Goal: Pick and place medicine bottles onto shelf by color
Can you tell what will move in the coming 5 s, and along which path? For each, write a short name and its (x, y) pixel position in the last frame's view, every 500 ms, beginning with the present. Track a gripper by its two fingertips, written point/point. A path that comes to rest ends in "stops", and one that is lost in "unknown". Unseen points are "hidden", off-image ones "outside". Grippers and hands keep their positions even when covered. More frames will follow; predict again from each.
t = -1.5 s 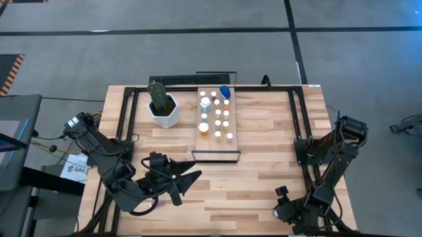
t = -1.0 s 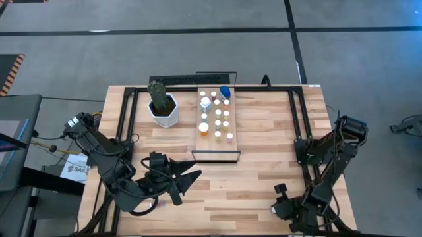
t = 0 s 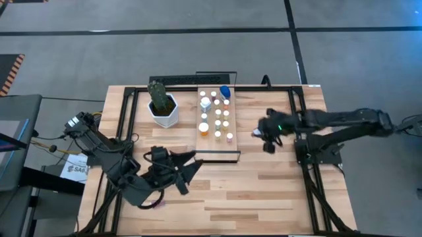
dark purple bottle with white cap: (256, 133) hidden hidden hidden hidden hidden hidden hidden hidden hidden (231, 122)
robot's left gripper: (196, 152)/(203, 160) (195, 115)/(205, 122) (204, 101)/(211, 110) (204, 98)/(211, 107) (204, 98)/(211, 107) (204, 99)/(212, 108) (204, 99)/(212, 108) (204, 98)/(211, 107) (204, 98)/(211, 108) (204, 98)/(211, 108) (204, 103)/(211, 112)
robot's right gripper: (254, 136)/(255, 131) (239, 118)/(241, 115) (231, 116)/(234, 114) (231, 119)/(234, 116) (230, 122)/(233, 119) (230, 121)/(233, 118) (230, 122)/(233, 119) (228, 121)/(231, 118) (229, 123)/(233, 118) (228, 123)/(233, 117) (235, 113)/(240, 107)

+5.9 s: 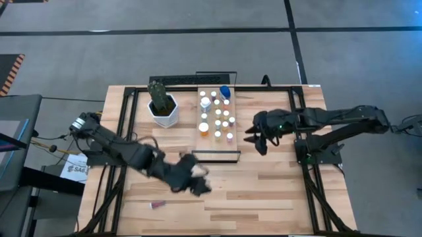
pink bottle with white cap: (158, 205) hidden hidden hidden hidden hidden hidden hidden hidden hidden (216, 164)
robot's left gripper: (203, 186)/(211, 190) (151, 203)/(160, 213) (154, 201)/(156, 214) (150, 203)/(151, 216) (156, 201)/(157, 214) (154, 198)/(159, 209) (153, 198)/(154, 208) (154, 199)/(155, 204) (165, 198)/(166, 202) (196, 176)/(198, 179) (216, 168)/(217, 171)
robot's right gripper: (243, 139)/(245, 132) (244, 149)/(245, 141) (243, 147)/(245, 141) (243, 147)/(246, 141) (241, 145)/(244, 140) (239, 146)/(242, 141) (232, 153)/(236, 147) (232, 153)/(236, 148) (233, 151)/(234, 144) (241, 157)/(239, 147) (240, 161)/(235, 149)

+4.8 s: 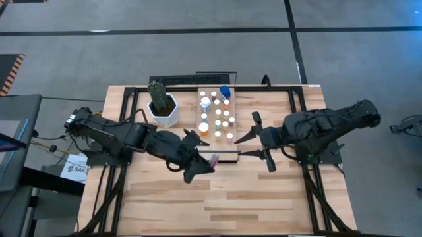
pink bottle with white cap: (213, 163) (221, 171) (227, 180) (228, 186) (226, 190) (232, 184) (254, 152) (268, 120) (258, 107) (246, 109) (243, 110)
robot's left gripper: (212, 167)/(213, 170) (224, 175)/(223, 178) (228, 188)/(228, 191) (227, 192)/(227, 195) (226, 195)/(225, 197) (229, 190)/(228, 193) (239, 154)/(240, 161) (236, 109)/(237, 120) (240, 116)/(233, 129) (240, 101)/(237, 115) (241, 102)/(237, 116)
robot's right gripper: (238, 155)/(235, 143) (240, 166)/(234, 153) (235, 182)/(228, 169) (231, 190)/(222, 179) (232, 189)/(227, 182) (239, 185)/(234, 179) (261, 162)/(257, 155) (281, 117)/(279, 108) (262, 115)/(261, 106) (258, 112)/(257, 103) (248, 114)/(247, 105)

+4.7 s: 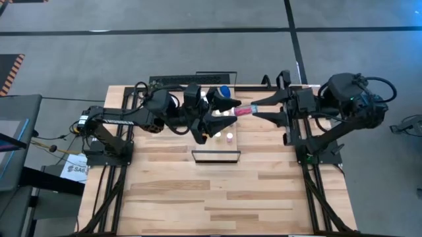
pink bottle with white cap: (244, 111) (242, 109) (241, 108) (238, 114) (236, 126) (233, 137) (232, 135) (232, 134) (235, 128) (239, 121) (242, 107)
robot's left gripper: (240, 102)/(237, 117) (240, 103)/(238, 115) (240, 106)/(239, 111) (241, 105)/(241, 109) (234, 124)/(235, 126) (231, 135)/(231, 137) (228, 132)/(230, 135) (229, 130)/(230, 132) (231, 129)/(232, 132) (231, 124)/(233, 128) (234, 97)/(240, 104)
robot's right gripper: (253, 114)/(252, 105) (248, 111)/(248, 103) (248, 111)/(248, 102) (248, 120)/(248, 107) (261, 128)/(263, 115) (243, 137)/(244, 125) (232, 142)/(232, 130) (229, 141)/(230, 129) (230, 138)/(231, 132) (232, 133)/(233, 128) (239, 115)/(240, 110)

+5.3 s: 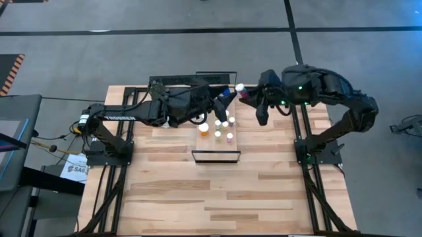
pink bottle with white cap: (242, 92) (239, 88) (241, 84) (242, 84) (239, 93) (237, 99) (235, 106) (229, 113) (202, 120) (181, 125) (173, 117)
robot's left gripper: (228, 87)/(236, 93) (231, 83)/(238, 90) (231, 84)/(238, 92) (234, 87)/(240, 96) (237, 92)/(241, 102) (240, 98)/(241, 101) (239, 96)/(240, 100) (232, 111)/(234, 114) (201, 117)/(204, 120) (182, 132)/(183, 135) (173, 116)/(174, 119)
robot's right gripper: (239, 100)/(240, 96) (233, 97)/(234, 92) (235, 93)/(237, 88) (235, 94)/(237, 89) (232, 108)/(233, 103) (232, 108)/(233, 103) (251, 112)/(253, 102) (272, 113)/(275, 101) (274, 108)/(278, 96) (270, 114)/(274, 102) (269, 114)/(274, 102)

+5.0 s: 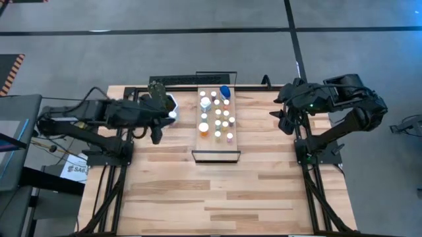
pink bottle with white cap: (173, 117) (179, 127) (187, 136) (197, 142) (203, 147) stops
robot's left gripper: (173, 116)/(174, 119) (180, 123)/(181, 126) (189, 135)/(189, 138) (201, 144)/(202, 146) (204, 146)/(205, 149) (204, 142)/(205, 145) (204, 141)/(205, 144) (204, 141)/(205, 144) (204, 142)/(205, 145) stops
robot's right gripper: (269, 114)/(274, 102) (266, 108)/(272, 97) (263, 109)/(268, 96) (260, 118)/(264, 108) (257, 126)/(260, 117) (260, 128)/(261, 121) (260, 131)/(261, 125) (259, 133)/(261, 127) stops

